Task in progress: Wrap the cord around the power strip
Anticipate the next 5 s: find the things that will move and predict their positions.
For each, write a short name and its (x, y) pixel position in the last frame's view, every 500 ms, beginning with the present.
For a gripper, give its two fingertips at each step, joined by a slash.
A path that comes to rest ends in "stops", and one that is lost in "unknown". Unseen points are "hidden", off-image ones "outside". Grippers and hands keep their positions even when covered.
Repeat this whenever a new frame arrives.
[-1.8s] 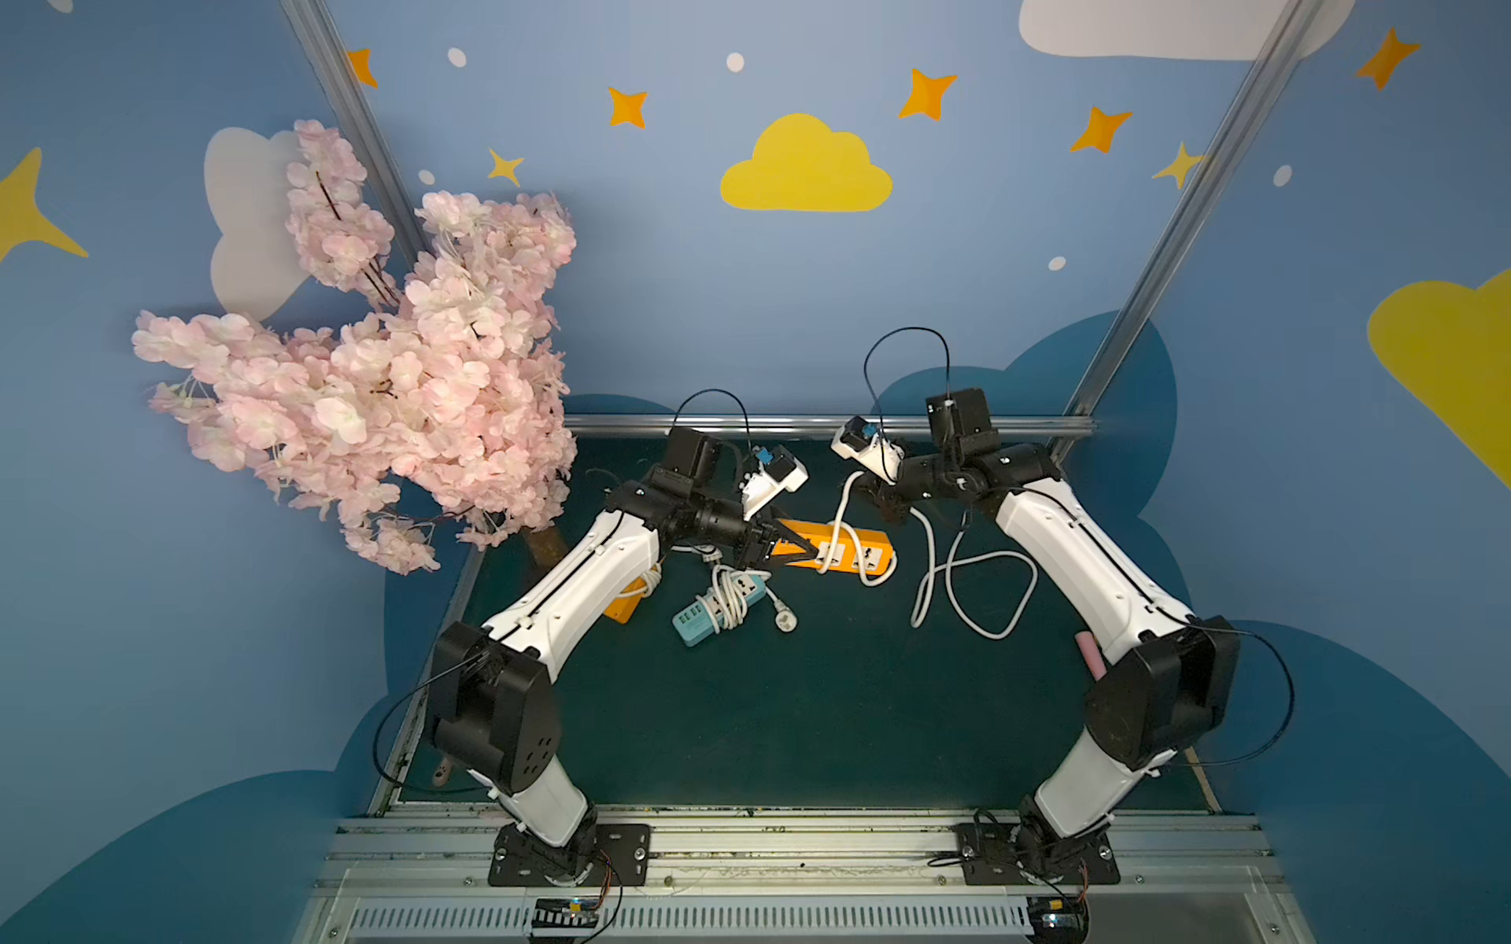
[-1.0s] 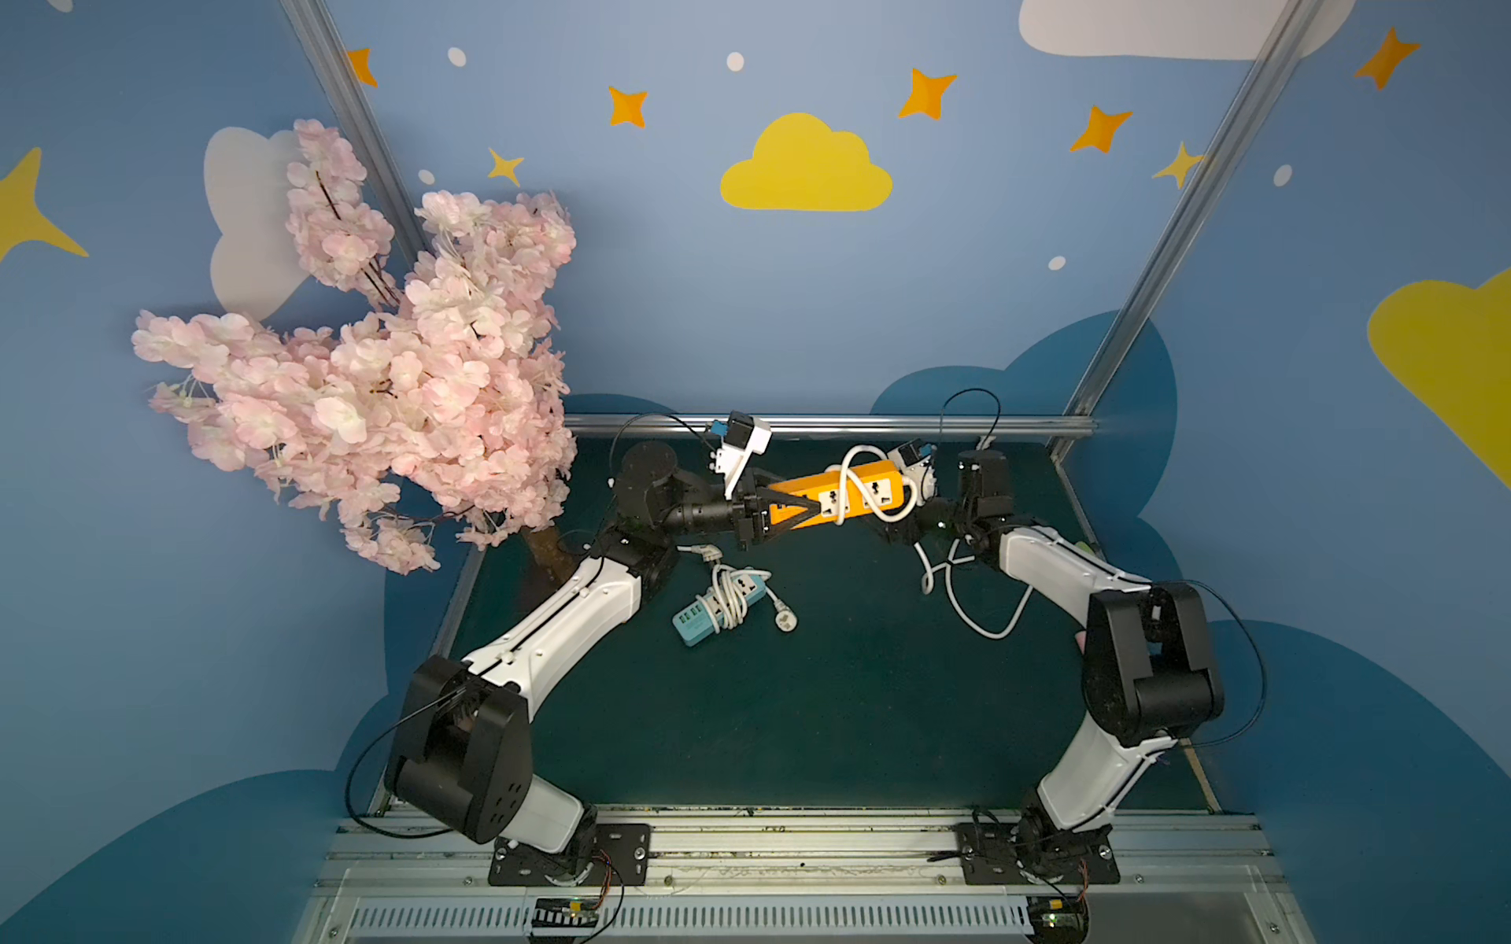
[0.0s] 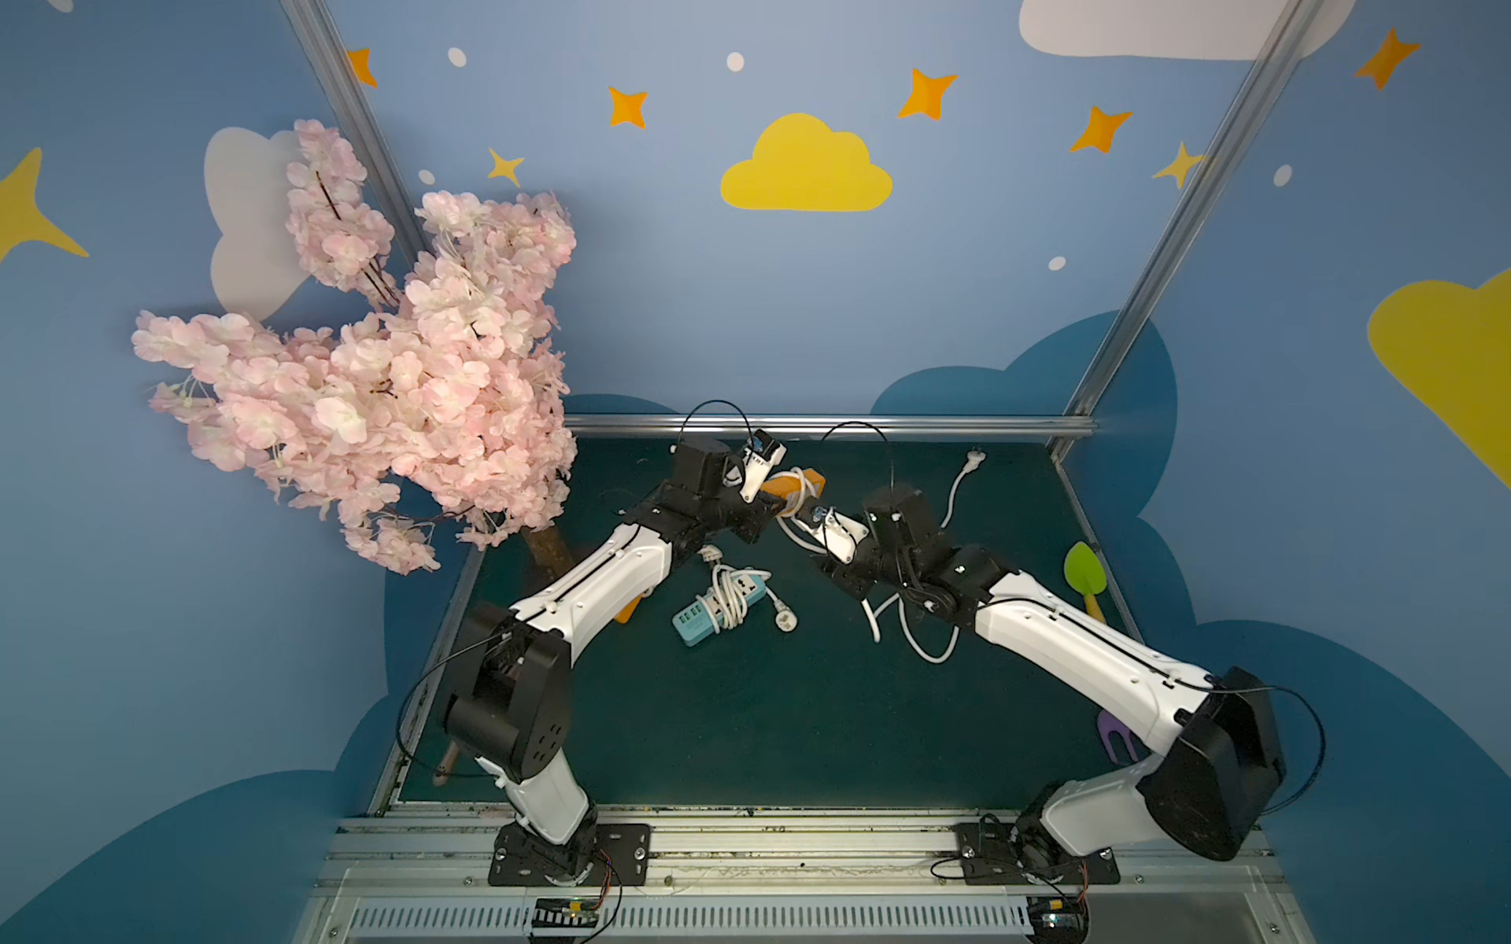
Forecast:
orange power strip: (789, 489) (807, 540) (809, 539) (815, 538) (796, 550) (848, 562) (833, 470) (802, 419) (782, 427) (816, 512) (859, 534)
white cord with plug: (888, 557) (888, 566) (891, 566) (895, 566) (883, 564) (902, 545) (902, 528) (878, 507) (869, 520) (892, 533) (891, 528)
left gripper: (786, 498)/(777, 503) (796, 538)/(791, 550) (798, 538)/(794, 548) (800, 536)/(798, 545) (784, 548)/(779, 557) (831, 557)/(826, 566) (819, 476)/(817, 484) (794, 430)/(789, 438) (781, 440)/(772, 445) (812, 523)/(803, 528) (848, 538)/(841, 548)
right gripper: (824, 557)/(829, 566) (838, 503)/(841, 512) (840, 492)/(840, 508) (845, 484)/(843, 510) (890, 503)/(892, 514) (871, 453)/(874, 463) (866, 522)/(868, 531) (842, 540)/(845, 550) (848, 543)/(852, 552) (876, 492)/(881, 501) (881, 452)/(883, 461)

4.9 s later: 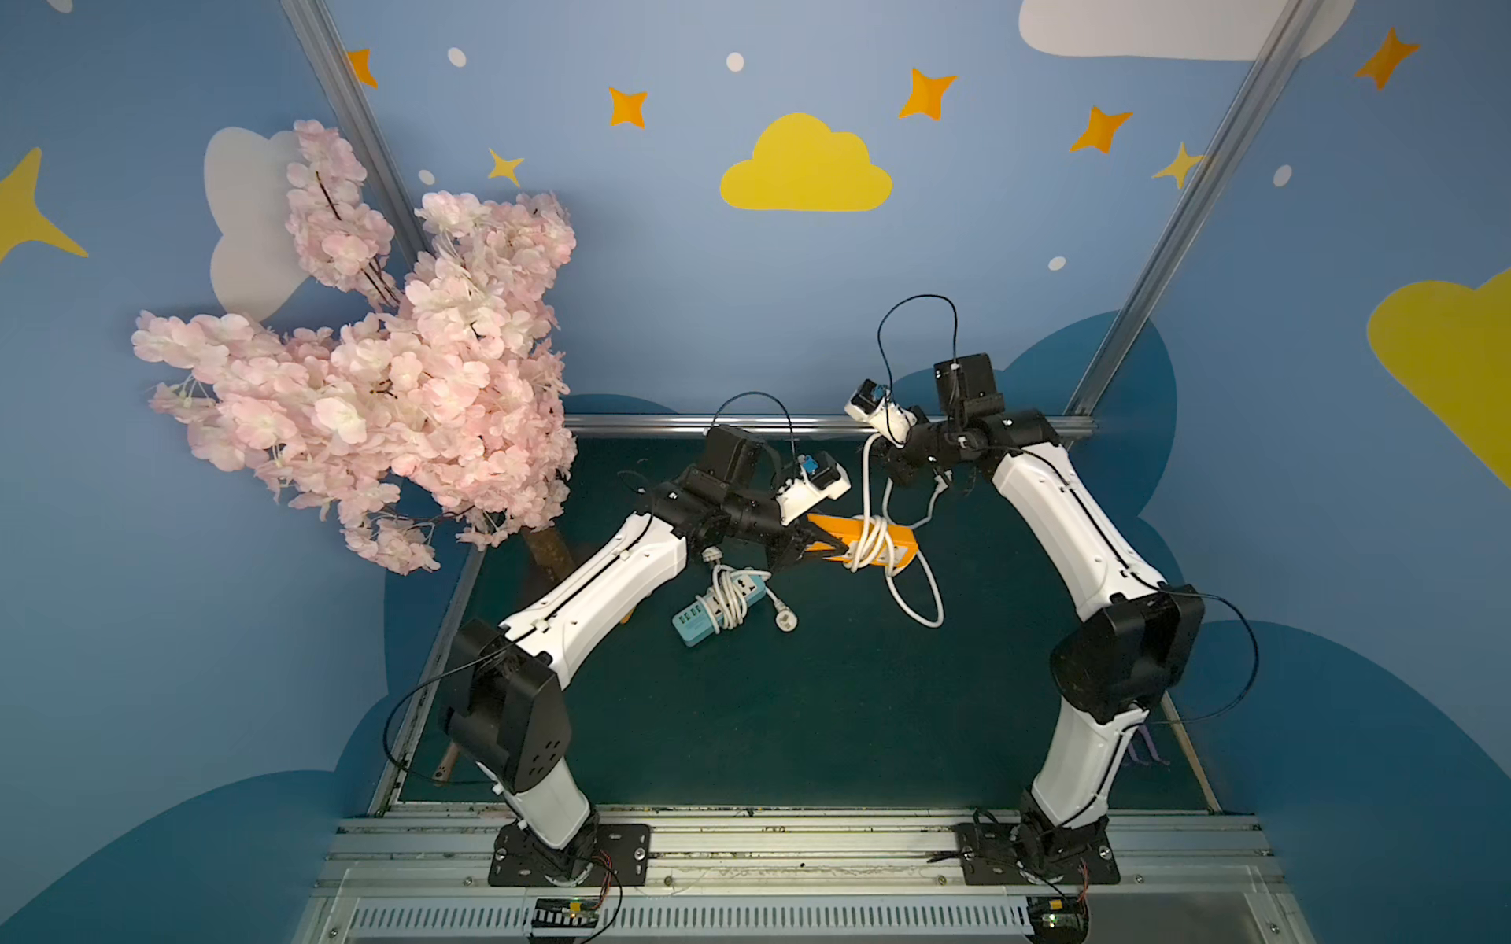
orange power strip: (859, 540) (859, 507) (860, 458) (866, 456) (839, 440) (788, 407) (765, 381) (795, 377) (828, 385) (827, 388) (812, 421)
white cord with plug: (890, 533) (894, 508) (896, 484) (901, 485) (887, 476) (862, 454) (848, 452) (853, 466) (861, 465) (864, 470) (865, 489)
left gripper: (848, 545)/(841, 555) (848, 512)/(844, 521) (849, 468)/(846, 477) (856, 464)/(853, 472) (830, 448)/(827, 456) (780, 416)/(778, 425) (758, 391)/(756, 400) (786, 387)/(783, 396) (817, 396)/(815, 404) (822, 398)/(818, 407) (810, 434)/(802, 442)
right gripper: (878, 448)/(881, 458) (890, 464)/(892, 474) (887, 491)/(889, 501) (895, 518)/(897, 529) (934, 539)/(937, 551) (1000, 542)/(1002, 553) (1026, 559)/(1034, 581) (959, 557)/(971, 591) (869, 509)/(875, 533) (839, 521)/(844, 536) (864, 545)/(871, 553)

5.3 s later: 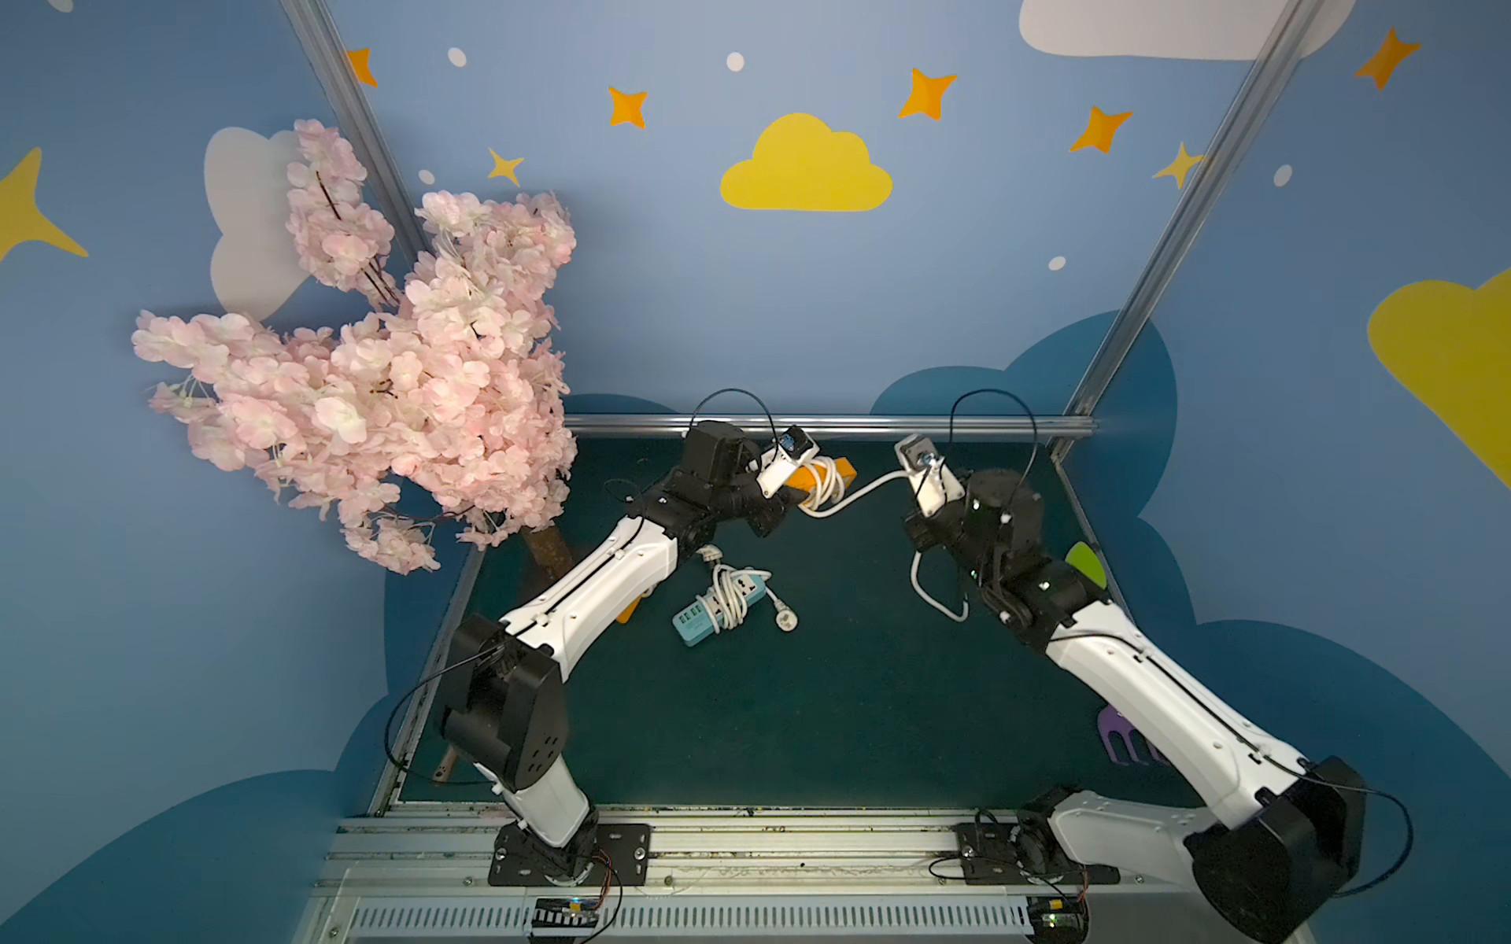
orange power strip: (815, 477) (841, 508) (851, 520) (846, 489) (817, 432) (787, 371) (785, 361) (794, 365) (781, 342) (766, 361) (781, 481)
white cord with plug: (874, 507) (885, 518) (889, 521) (886, 502) (863, 455) (833, 395) (826, 380) (830, 380) (812, 365) (794, 388) (807, 484)
left gripper: (807, 491)/(798, 496) (831, 514)/(825, 522) (839, 522)/(836, 530) (834, 495)/(832, 502) (807, 441)/(805, 450) (782, 382)/(779, 392) (779, 372)/(776, 382) (787, 375)/(784, 384) (775, 351)/(773, 360) (762, 372)/(756, 380) (779, 493)/(767, 498)
right gripper: (907, 519)/(914, 526) (899, 476)/(903, 485) (895, 457)/(897, 466) (891, 496)/(893, 506) (879, 528)/(889, 545) (849, 554)/(865, 577) (850, 503)/(859, 523) (841, 475)/(846, 487) (827, 502)/(833, 511) (833, 531)/(840, 539) (866, 507)/(874, 514)

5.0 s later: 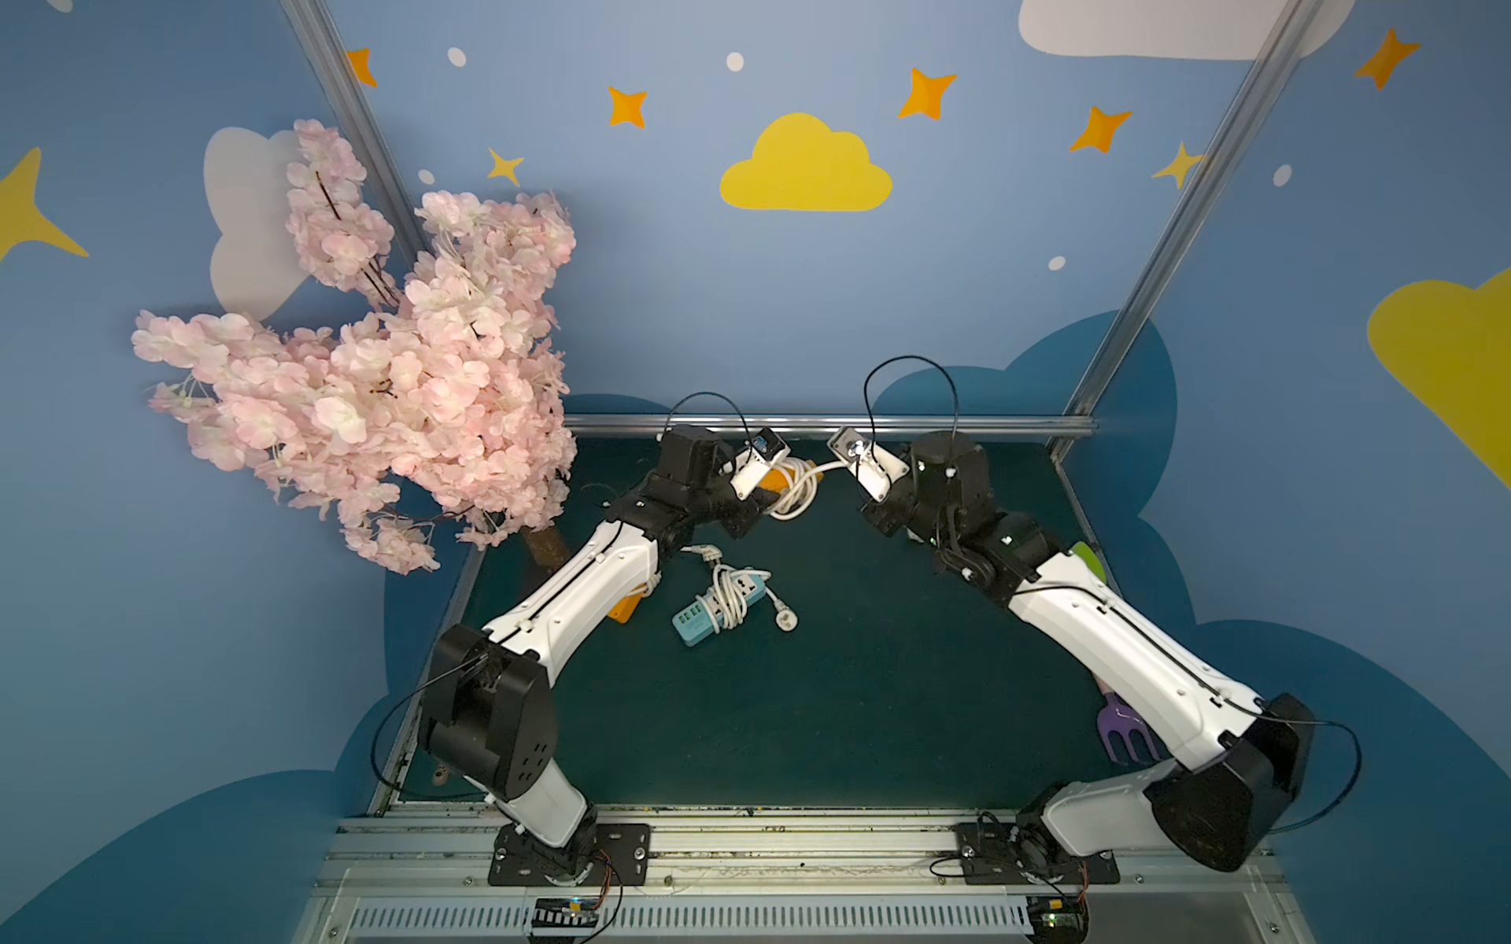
orange power strip: (781, 481) (829, 517) (843, 491) (833, 444) (786, 394) (718, 359) (743, 409) (775, 444) (811, 469) (847, 493) (851, 481)
white cord with plug: (807, 484) (852, 505) (866, 486) (862, 448) (815, 404) (755, 392) (771, 431) (798, 457) (832, 476) (867, 494) (864, 481)
left gripper: (779, 493)/(767, 498) (817, 524)/(812, 533) (831, 503)/(829, 510) (824, 460)/(822, 470) (784, 408)/(781, 418) (720, 373)/(715, 382) (742, 425)/(732, 431) (771, 459)/(761, 465) (803, 481)/(797, 489) (836, 503)/(833, 512) (841, 492)/(839, 500)
right gripper: (866, 507)/(874, 514) (852, 422)/(855, 432) (852, 430)/(855, 439) (855, 484)/(857, 493) (831, 491)/(836, 500) (838, 533)/(845, 543) (862, 549)/(869, 556) (877, 540)/(883, 549) (887, 517)/(892, 527) (897, 493)/(900, 505) (892, 496)/(896, 510)

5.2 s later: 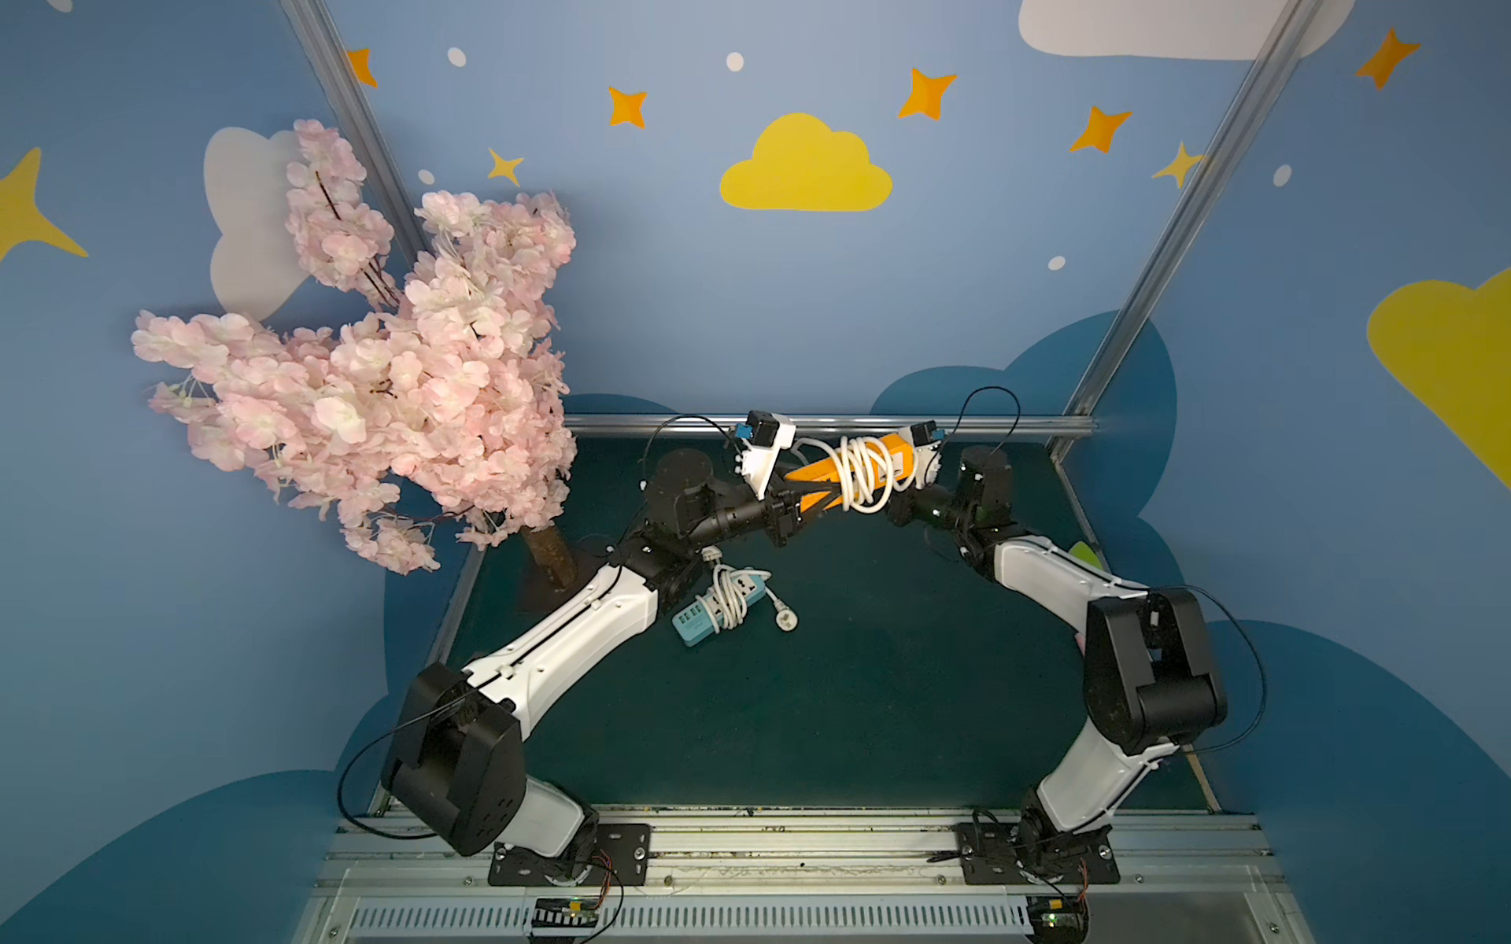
orange power strip: (850, 472) (847, 464) (854, 461) (845, 452) (822, 437) (792, 451) (816, 497) (853, 548) (890, 599) stops
white cord with plug: (859, 472) (853, 463) (860, 461) (854, 454) (833, 443) (806, 462) (830, 504) (867, 551) (904, 597) (908, 603) (911, 610)
left gripper: (841, 484)/(838, 491) (839, 472)/(838, 481) (849, 470)/(848, 478) (844, 462)/(840, 470) (821, 449)/(817, 458) (790, 463)/(782, 469) (816, 506)/(805, 508) (857, 555)/(843, 554) (897, 604)/(881, 599) (900, 608)/(884, 604) (905, 616)/(886, 609)
right gripper: (888, 500)/(892, 514) (812, 532)/(826, 558) (785, 539)/(800, 556) (792, 541)/(803, 548) (795, 554)/(805, 561) (822, 572)/(832, 577) (856, 579)/(867, 587) (891, 583)/(903, 596) (925, 588)/(940, 604) (922, 561)/(952, 588) (915, 557)/(945, 584)

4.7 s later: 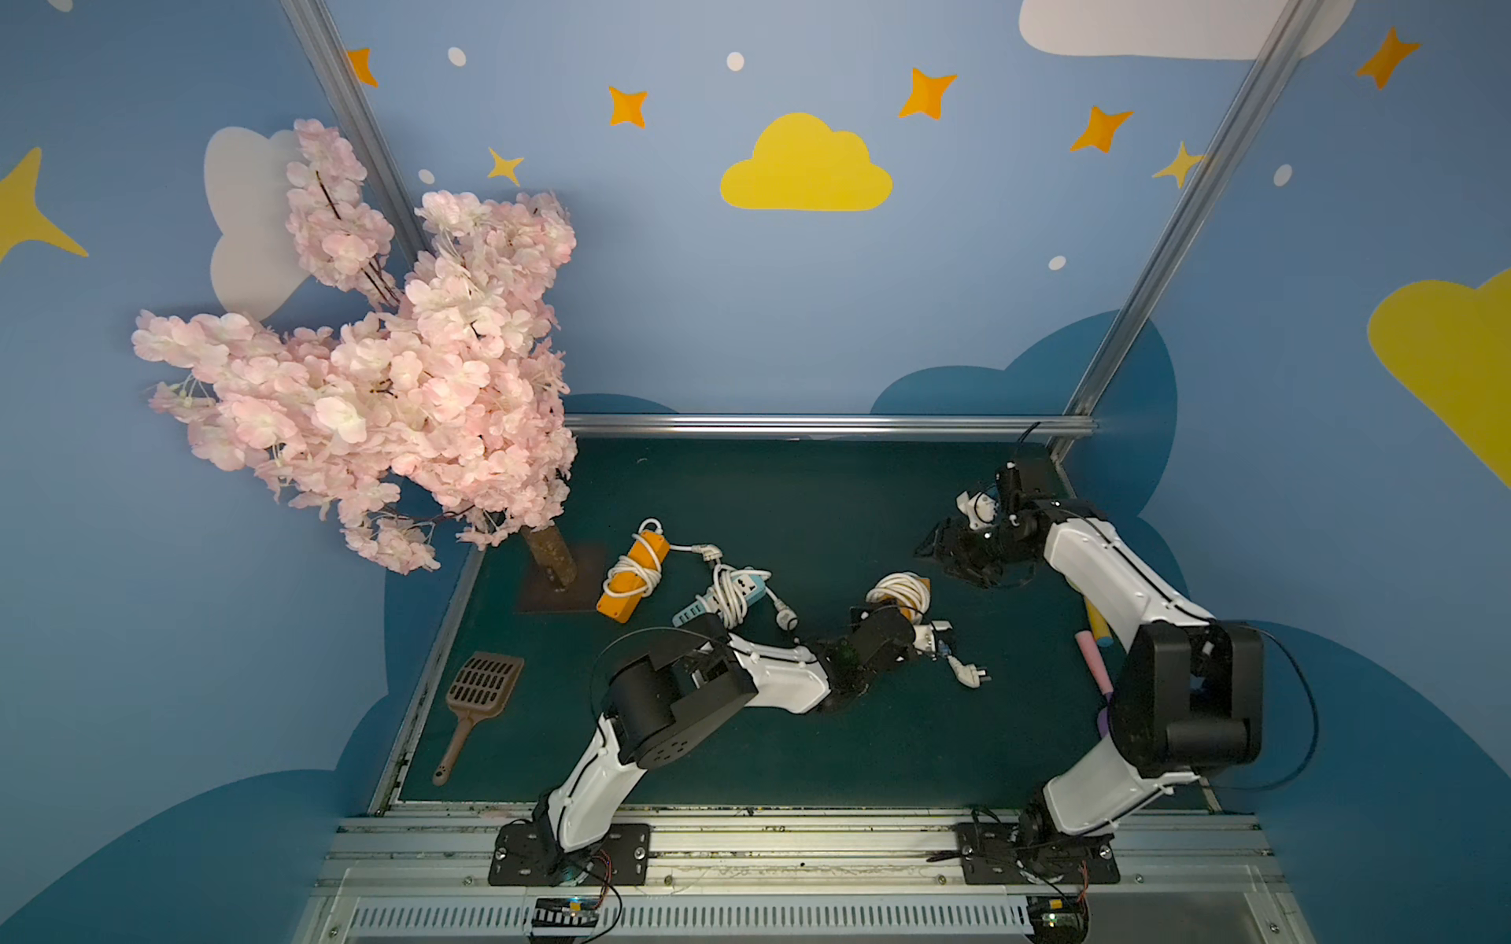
left gripper: (904, 611)/(888, 607) (906, 619)/(885, 611) (907, 627)/(881, 617) (899, 632)/(873, 615) (889, 629)/(864, 604) (894, 623)/(870, 602) (905, 626)/(878, 607) (903, 636)/(877, 614) (884, 649)/(868, 614) (871, 651)/(862, 611) (862, 651)/(857, 609)
right gripper: (918, 550)/(954, 578) (913, 562)/(939, 587) (904, 573)/(924, 594) (895, 573)/(912, 591) (892, 562)/(907, 582) (894, 562)/(909, 583) (900, 567)/(919, 588) (903, 568)/(925, 590) (900, 567)/(925, 590) stops

